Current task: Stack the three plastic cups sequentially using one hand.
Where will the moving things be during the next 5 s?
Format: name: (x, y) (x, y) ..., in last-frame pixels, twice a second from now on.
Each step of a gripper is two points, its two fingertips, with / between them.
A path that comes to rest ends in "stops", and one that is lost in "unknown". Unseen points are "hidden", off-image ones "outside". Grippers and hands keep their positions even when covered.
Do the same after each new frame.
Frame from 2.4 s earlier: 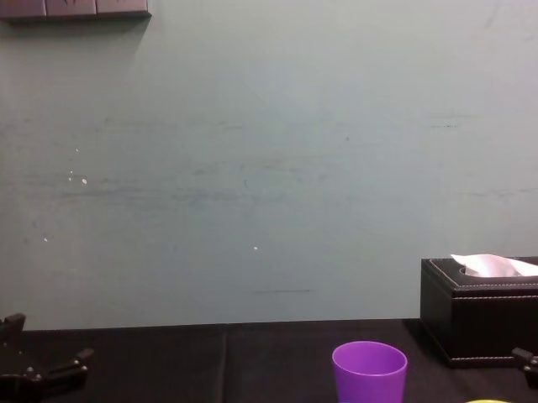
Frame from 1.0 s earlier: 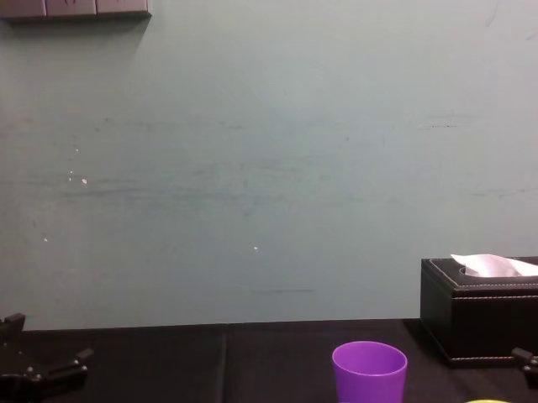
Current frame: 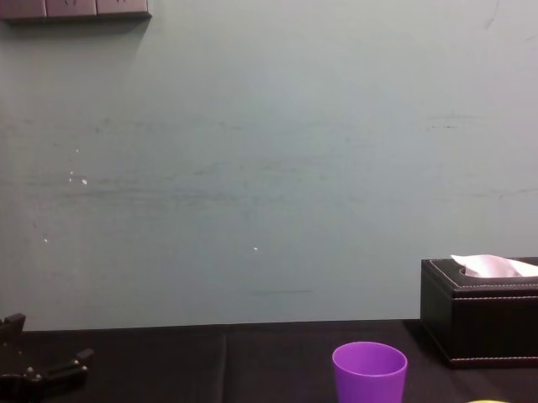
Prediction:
yellow-green plastic cup: (490, 401) (490, 401) (490, 401) (490, 401) (490, 401) (490, 401) (490, 401) (491, 401) (492, 401) (494, 399) (503, 380)

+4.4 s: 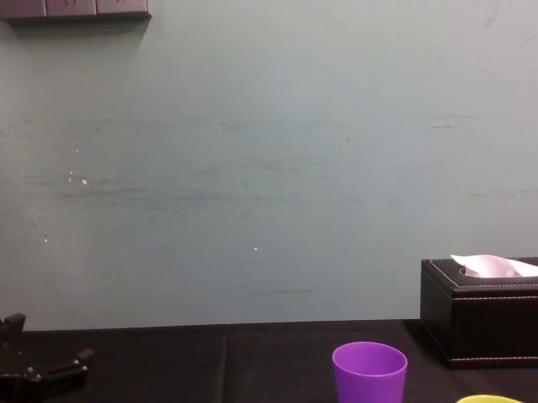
yellow-green plastic cup: (493, 401) (501, 384) (486, 349) (438, 306) (405, 297) (392, 309) (379, 320) (372, 329) (372, 332) (370, 380) (370, 380)
right gripper: outside outside (452, 346)/(503, 314) (403, 302)/(452, 275) (371, 293)/(419, 268) (359, 306)/(406, 279) (348, 318)/(393, 290) (340, 327)/(385, 299) (340, 332)/(386, 302) (338, 335)/(390, 297) (339, 333)/(391, 296)

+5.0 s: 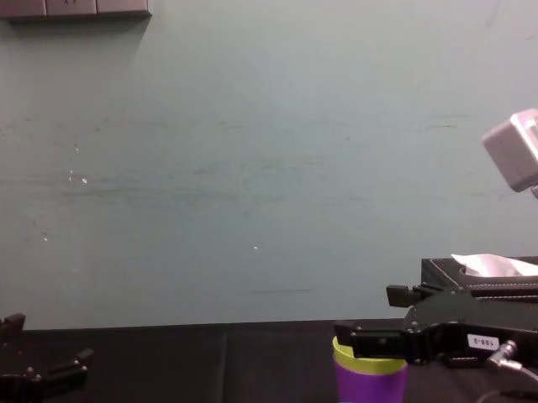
right gripper: (339, 333)/(391, 296) (366, 319)/(417, 282) (391, 334)/(442, 293) (403, 381)/(453, 332) (401, 401)/(450, 382) outside outside outside outside outside outside

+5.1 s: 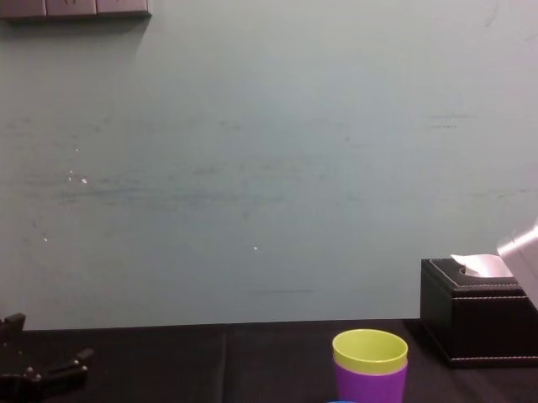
blue plastic cup: (348, 401) (351, 401) (365, 401) (378, 343) (385, 298) (379, 291) (373, 288) (370, 301) (367, 317) (367, 320) (369, 360)
right gripper: outside outside (329, 401)/(378, 372) (343, 342)/(391, 311) (350, 295)/(397, 270) (345, 287)/(392, 264) (341, 283)/(387, 262) (338, 298)/(382, 275) (335, 315)/(378, 290) stops

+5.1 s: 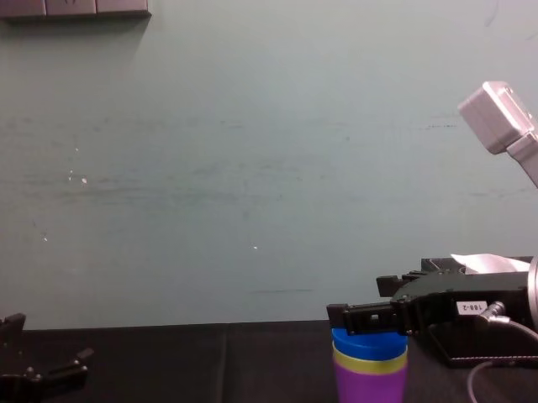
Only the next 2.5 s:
right gripper: (330, 315)/(380, 286) (346, 306)/(397, 278) (426, 292)/(481, 268) (475, 301)/(521, 276) (503, 325)/(532, 295) (519, 340)/(536, 306)

